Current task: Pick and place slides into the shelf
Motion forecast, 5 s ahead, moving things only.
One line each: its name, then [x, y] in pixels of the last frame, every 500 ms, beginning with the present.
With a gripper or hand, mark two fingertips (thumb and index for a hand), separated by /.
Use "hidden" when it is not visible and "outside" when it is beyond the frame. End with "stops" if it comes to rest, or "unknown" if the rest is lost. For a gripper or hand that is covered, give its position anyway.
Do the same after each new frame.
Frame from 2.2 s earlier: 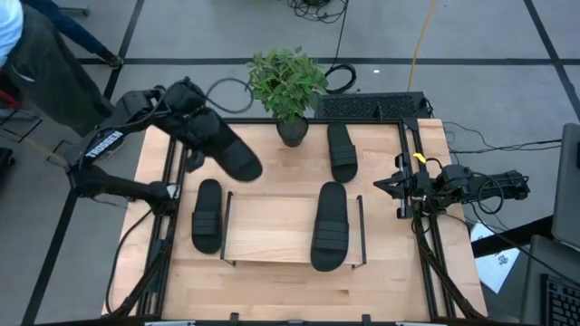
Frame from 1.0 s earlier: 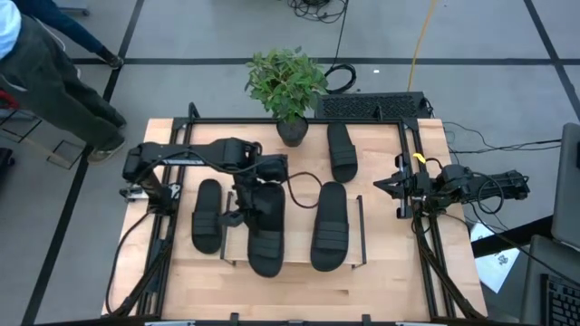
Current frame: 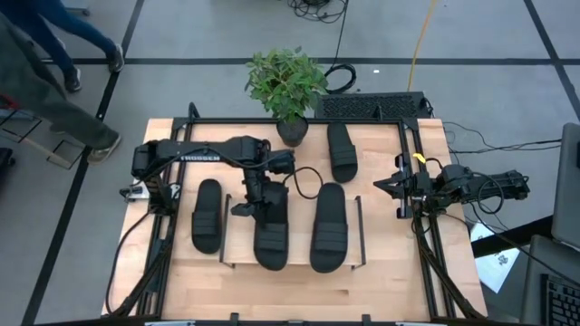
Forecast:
robot's left gripper: [263, 228]/[263, 228] [264, 227]/[263, 227] [270, 223]/[264, 228] [272, 199]/[264, 209] [257, 158]/[256, 159] [241, 124]/[241, 124] [241, 132]/[241, 132] [239, 147]/[239, 147] [239, 157]/[239, 158] [239, 152]/[239, 153] [239, 149]/[239, 150]
robot's right gripper: [376, 183]/[376, 183] [376, 183]/[376, 183] [376, 183]/[376, 183] [376, 183]/[376, 183] [376, 182]/[376, 182] [375, 182]/[375, 182] [374, 183]/[374, 183] [374, 184]/[374, 184] [373, 174]/[373, 174] [376, 164]/[376, 164] [371, 156]/[371, 156]

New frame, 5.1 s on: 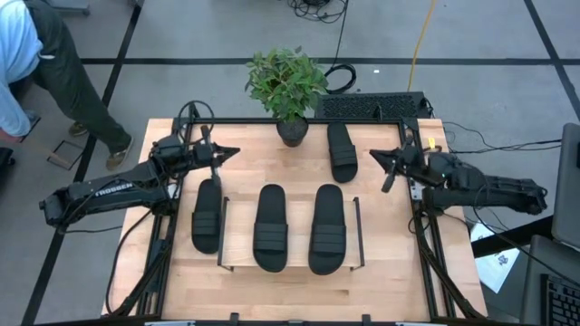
hand on the left: [20, 139]/[13, 141] [25, 143]/[17, 146] [31, 143]/[21, 146] stops
hand on the right: outside outside [412, 312]/[403, 301] [411, 307]/[397, 296] [408, 289]/[402, 274] [408, 300]/[402, 284] [403, 314]/[397, 300] [401, 323]/[393, 312] [402, 323]/[397, 314] [411, 322]/[405, 312] [418, 320]/[412, 307]
robot's right gripper: [370, 151]/[370, 151] [362, 120]/[362, 120] [356, 99]/[356, 99] [357, 80]/[357, 80] [354, 92]/[354, 92] [354, 107]/[354, 105] [351, 121]/[350, 116] [349, 140]/[348, 136] [351, 148]/[351, 143] [350, 157]/[349, 151] [352, 156]/[352, 156]

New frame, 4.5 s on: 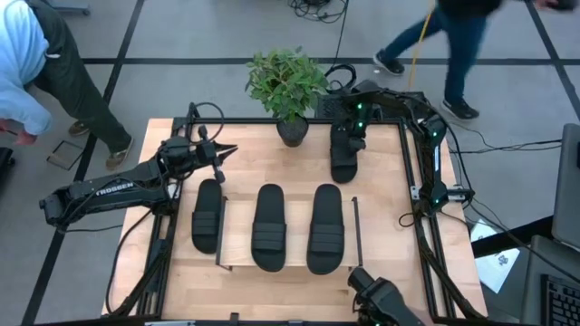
black slide sandal: [343, 152] [347, 144] [354, 119] [365, 102] [365, 118] [362, 182] [360, 256] [353, 303] [350, 321] hidden [326, 302]
robot's right gripper: [350, 157]/[349, 151] [352, 156]/[352, 156] [355, 129]/[355, 129] [368, 113]/[368, 113] [371, 134]/[371, 134] [375, 193]/[375, 193] [381, 270]/[381, 270] outside outside outside outside

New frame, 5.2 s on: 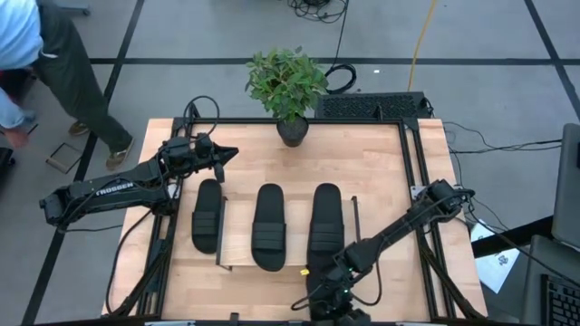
black slide sandal: [326, 302] [340, 310] [344, 310] [343, 309] [332, 306] [319, 299] [310, 286] [309, 285] [311, 293] [313, 295] [316, 289]
robot's right gripper: outside outside outside outside outside [321, 317]/[321, 317] [307, 293]/[307, 293] [305, 295]/[305, 294] [306, 308]/[306, 308] [305, 311]/[305, 311] [308, 302]/[308, 302]

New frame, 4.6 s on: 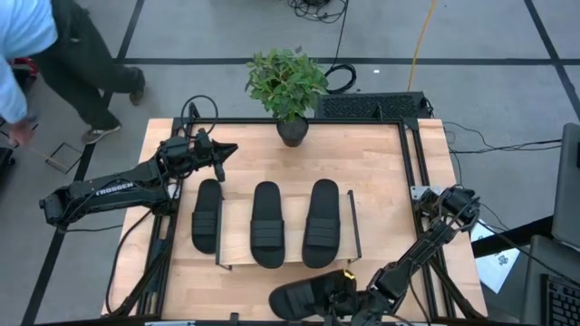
black slide sandal: [314, 295] [317, 288] [320, 281] [315, 284] [314, 287] [314, 285] [315, 284] [315, 285] stops
robot's right gripper: [306, 308]/[306, 308] [309, 298]/[309, 298] [311, 289]/[311, 289] [307, 291]/[307, 291] [306, 295]/[307, 292] [304, 294]/[307, 288] [305, 293]/[308, 289] [307, 295]/[310, 290] [315, 298]/[318, 294] [319, 303]/[322, 299] [327, 311]/[327, 309]

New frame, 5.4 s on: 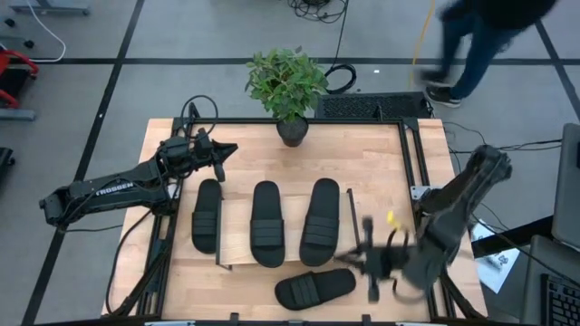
robot's left gripper: [237, 145]/[238, 146] [237, 143]/[238, 144] [238, 143]/[239, 145] [238, 142]/[239, 144] [238, 143]/[239, 145] [239, 153]/[240, 155] [237, 161]/[237, 164] [229, 181]/[228, 184] [246, 228]/[245, 231] [250, 256]/[248, 258] [263, 285]/[262, 288]
robot's right gripper: [335, 260]/[335, 260] [361, 193]/[361, 193] [359, 197]/[359, 197] [364, 185]/[364, 185] [367, 190]/[367, 190] [364, 197]/[364, 197] [362, 194]/[362, 194] [367, 185]/[367, 185] stops

